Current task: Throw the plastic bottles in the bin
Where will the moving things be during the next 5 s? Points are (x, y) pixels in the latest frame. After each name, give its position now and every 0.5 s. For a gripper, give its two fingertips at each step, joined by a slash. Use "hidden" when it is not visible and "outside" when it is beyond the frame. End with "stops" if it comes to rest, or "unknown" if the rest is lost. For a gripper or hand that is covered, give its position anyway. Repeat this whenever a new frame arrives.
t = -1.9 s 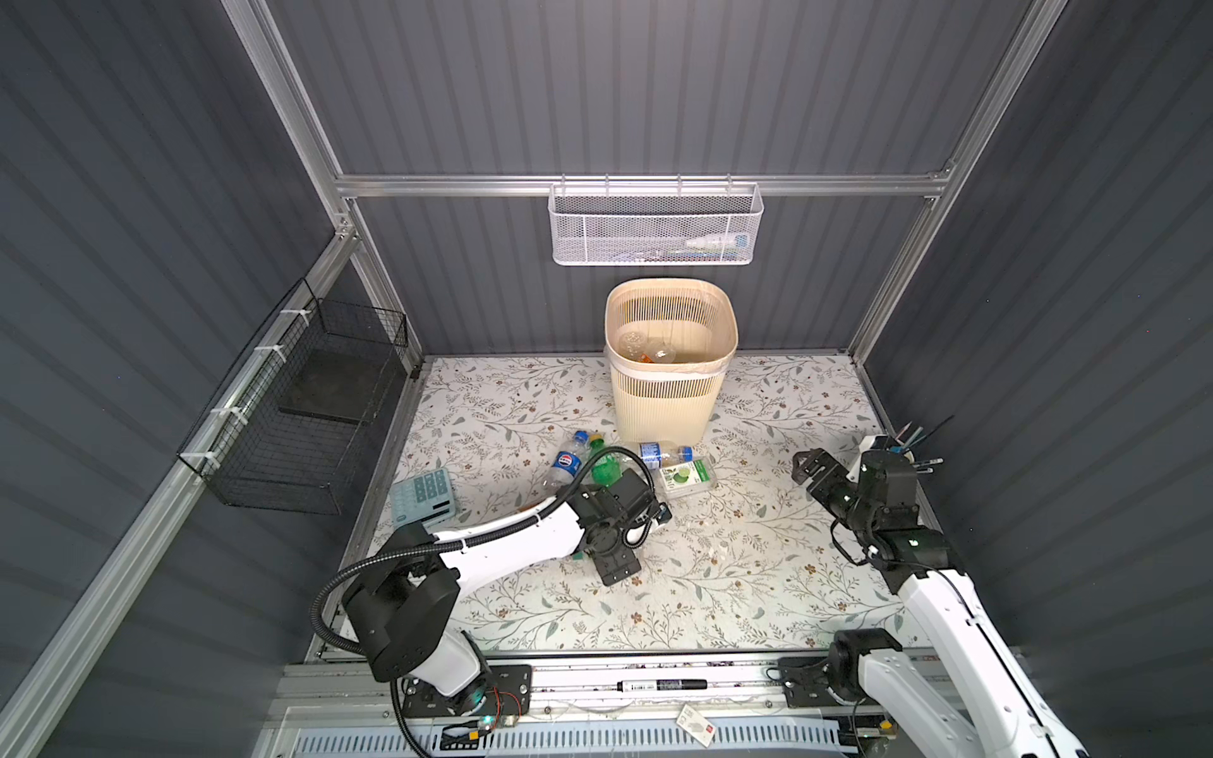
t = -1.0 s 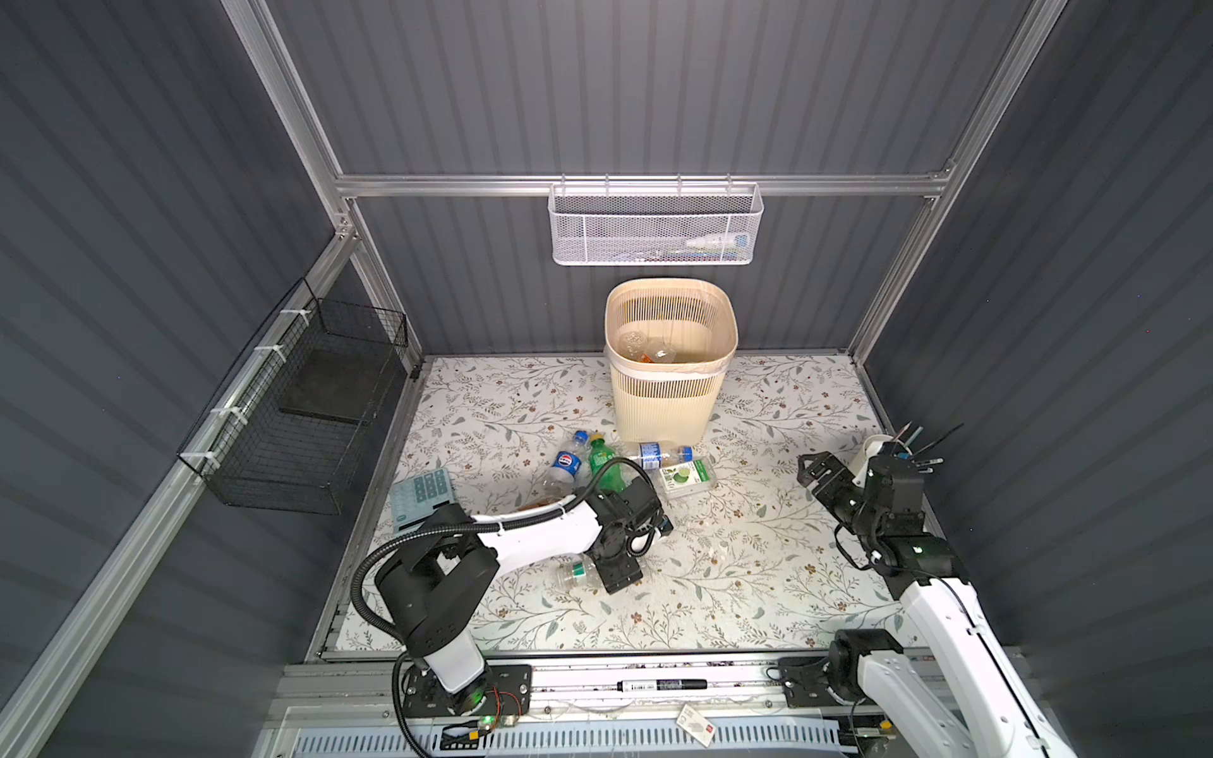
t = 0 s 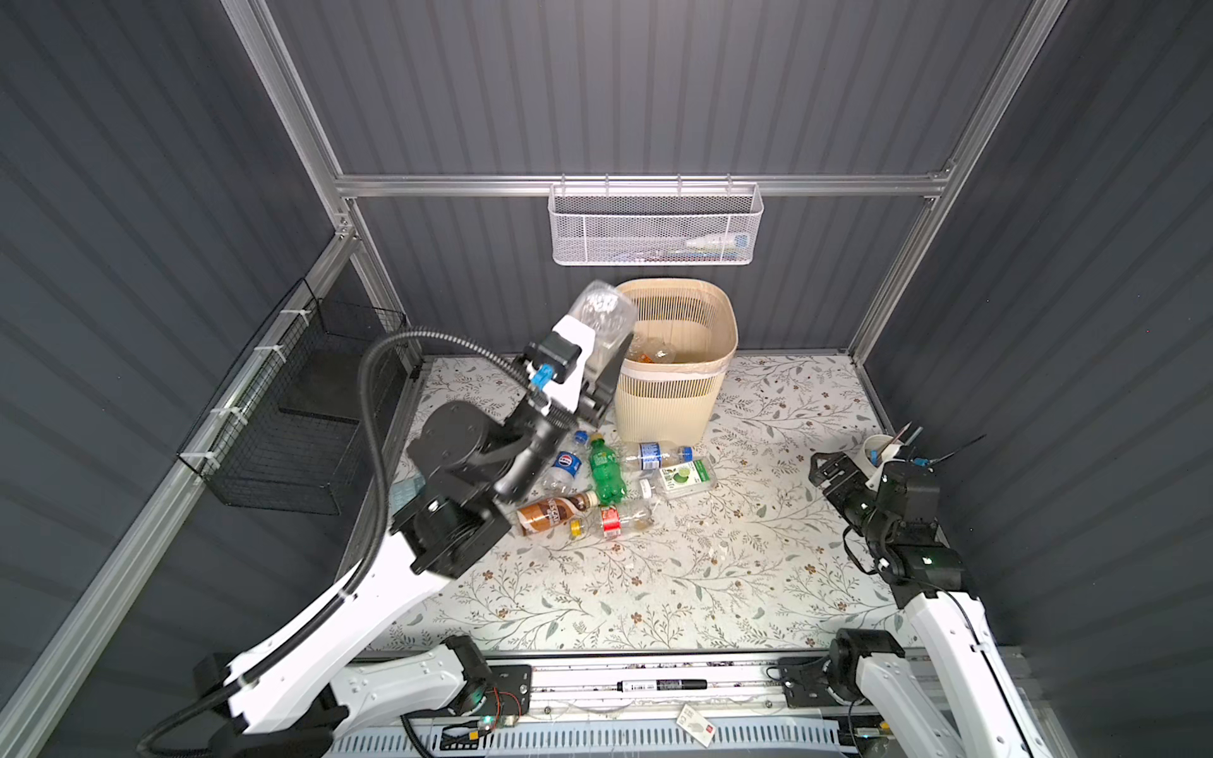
clear plastic bottle: (597, 324) hidden (656, 337) stops
red-label bottle with yellow cap: (612, 521) (612, 521) (612, 521) (612, 521) (612, 521) (620, 529) (632, 541) (682, 472) (756, 340) (751, 300) (694, 327)
robot's left gripper: (595, 311)/(633, 334) (652, 295)/(698, 317) (580, 293)/(639, 315) (518, 416)/(572, 421) (486, 463)/(540, 460) (482, 468)/(536, 464) (481, 469)/(535, 465) (481, 479)/(535, 476) (500, 484)/(551, 485) (511, 489)/(560, 493) (530, 482)/(571, 507)
robot's right gripper: (815, 456)/(846, 488) (809, 450)/(839, 480) (794, 462)/(819, 495) (695, 486)/(717, 523) (628, 488)/(646, 529) (615, 506)/(632, 544) (629, 521)/(640, 544) (661, 483)/(676, 500) (817, 326)/(842, 332) (679, 309)/(724, 315) (764, 344)/(809, 358)

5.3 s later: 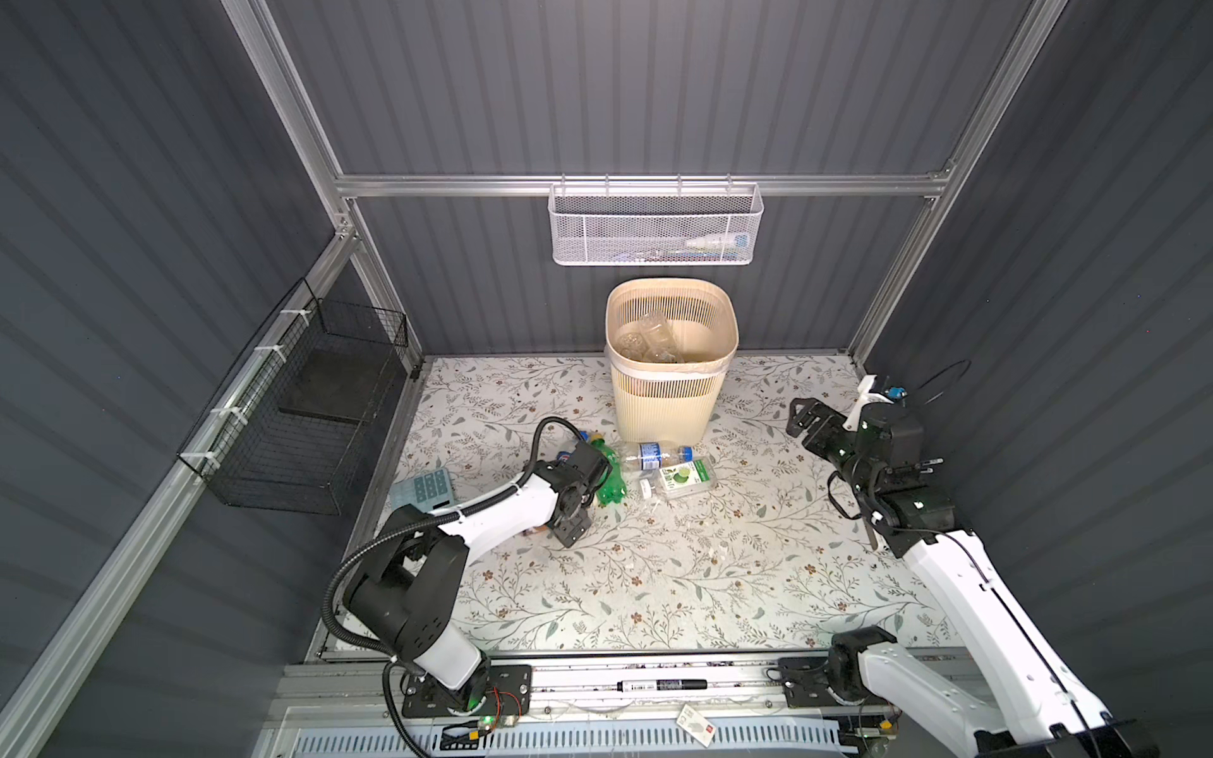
brown-label bottle: (557, 514) (557, 526) (562, 517) (600, 391) (646, 237) hidden hidden hidden hidden hidden hidden
bottle with white and lime label: (680, 478) (680, 478) (680, 478) (680, 478) (680, 478) (680, 478) (680, 478) (680, 478) (692, 483) (712, 493) (724, 498)
robot's left gripper: (537, 495)/(568, 528) (546, 519)/(564, 540) (553, 510)/(570, 529) (548, 386)/(575, 401) (631, 257)/(661, 270) (614, 281)/(669, 305) (566, 357)/(620, 374) (531, 417)/(584, 428) (523, 431)/(575, 439) (521, 436)/(573, 445) (520, 443)/(573, 452)
robot's right gripper: (791, 402)/(833, 424) (803, 439)/(842, 466) (805, 438)/(842, 467) (816, 436)/(852, 466) (826, 437)/(860, 469) (826, 442)/(856, 476) (756, 458)/(781, 494) (687, 456)/(716, 483) (687, 475)/(716, 491) (731, 493)/(761, 509) (736, 475)/(771, 506)

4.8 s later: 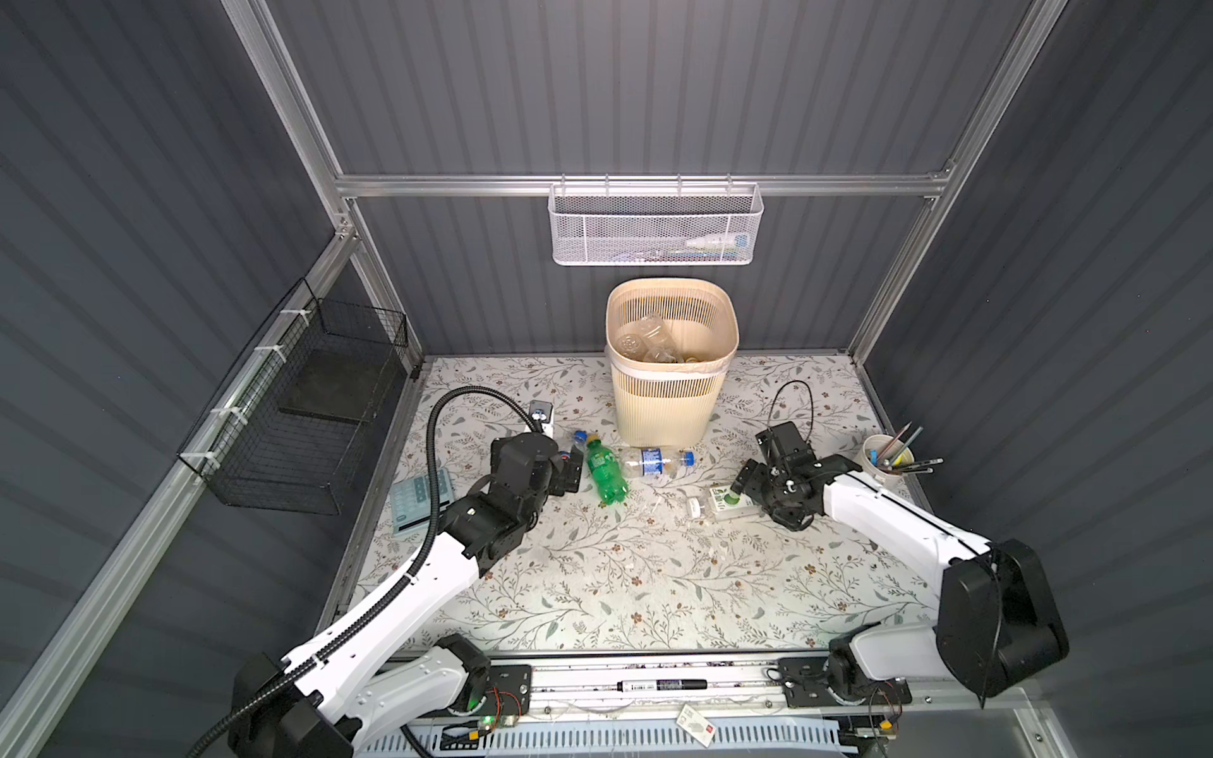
bottle with white and lime label: (724, 498) (724, 498) (724, 498) (732, 506) (752, 451) (728, 412) (705, 374) (686, 343) stops
robot's left gripper: (521, 440)/(573, 448) (519, 448)/(571, 456) (516, 452)/(568, 460) (515, 456)/(567, 463) (513, 471)/(563, 475) (517, 481)/(566, 485) (519, 480)/(567, 484) (533, 459)/(574, 467) (552, 458)/(582, 467) (558, 464)/(570, 467) (535, 373)/(551, 375)
robot's right gripper: (739, 483)/(776, 509) (726, 481)/(757, 517) (730, 478)/(760, 513) (734, 487)/(756, 508) (788, 382)/(813, 401) (767, 245)/(791, 261) (752, 301)/(794, 322) (803, 408)/(839, 437) (804, 459)/(838, 489) (811, 457)/(843, 489) (814, 456)/(844, 489)

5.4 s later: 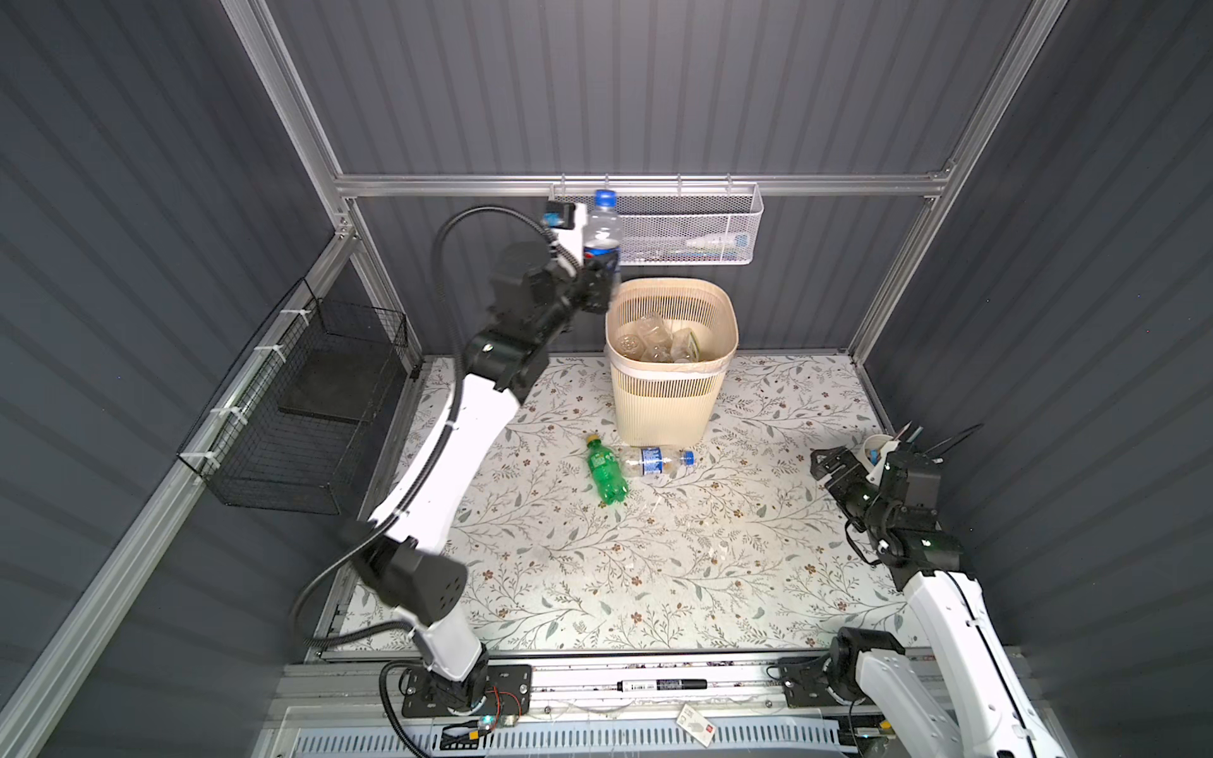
blue-label Pepsi bottle: (601, 237) (707, 343) (705, 347) (703, 349) (703, 349) (703, 349) (703, 349) hidden (703, 349) stops
green soda bottle: (606, 470) (606, 470) (606, 470) (606, 470) (606, 470) (599, 472) (597, 472) (672, 365) (682, 293) (647, 320) (629, 343)
robot's left gripper: (598, 253)/(618, 256) (591, 298)/(643, 310) (529, 364)/(581, 364) (478, 482)/(524, 464) (476, 531)/(518, 506) (479, 530)/(521, 506) (479, 536)/(521, 511) (483, 532)/(525, 509) (497, 527)/(538, 507) (520, 505)/(565, 500) (617, 459)/(652, 491)
robot's right gripper: (816, 453)/(844, 486) (816, 452)/(844, 485) (779, 450)/(811, 478) (620, 451)/(664, 450) (593, 470)/(630, 460) (580, 474)/(613, 462) (587, 480)/(609, 472) (606, 400)/(633, 390) (685, 298)/(716, 294) (677, 336)/(729, 329) (768, 409)/(821, 419)

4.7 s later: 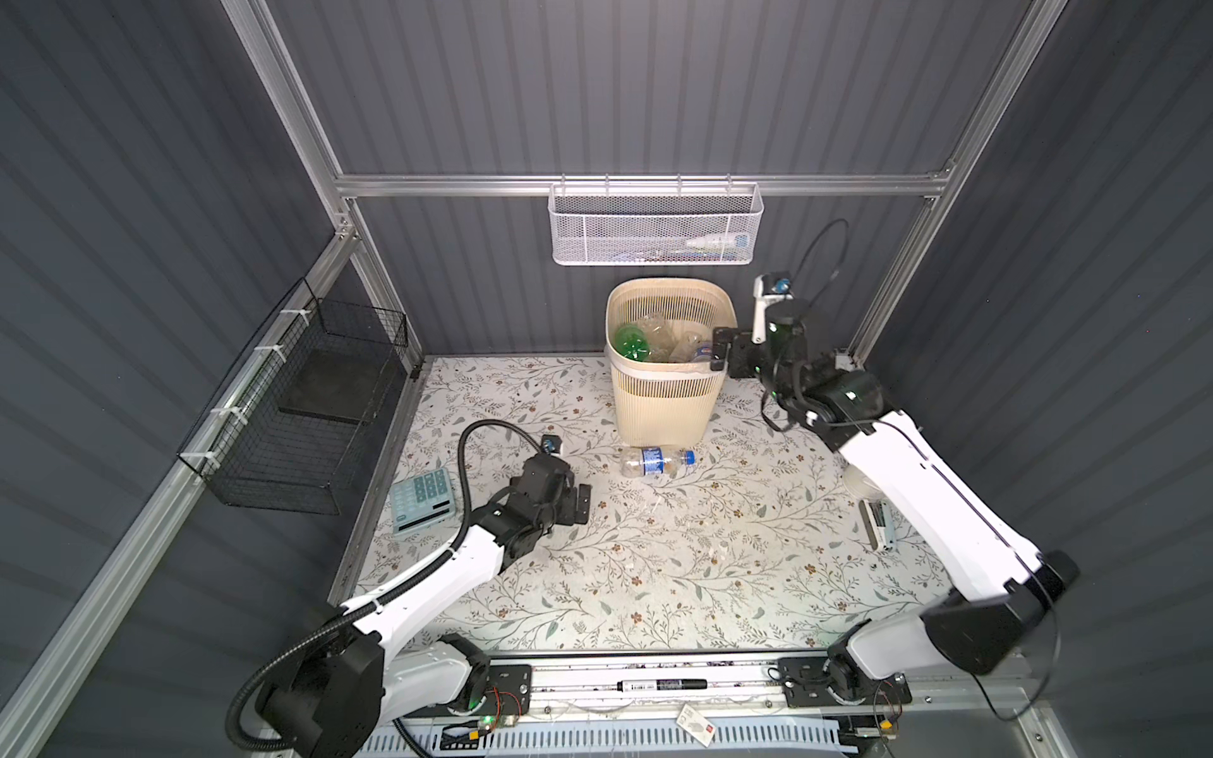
water bottle with blue cap: (658, 460) hidden hidden hidden (684, 442) (646, 315) (682, 326) (696, 330) stops
robot's left gripper: (540, 486)/(586, 492) (639, 455)/(667, 491) (656, 446)/(673, 484) (657, 459)/(666, 483) (656, 458)/(665, 478) (629, 305)/(657, 324) (674, 322)/(715, 347) (626, 277)/(681, 303) (502, 411)/(555, 416) (464, 473)/(511, 469) (465, 470)/(508, 464)
robot's right gripper: (710, 335)/(766, 332) (787, 443)/(838, 458) (803, 484)/(849, 507) (801, 486)/(845, 510) (801, 487)/(845, 511) (804, 480)/(846, 504) (804, 470)/(848, 491) (805, 467)/(852, 484) (787, 457)/(834, 460) (796, 446)/(842, 450) (796, 445)/(841, 449)

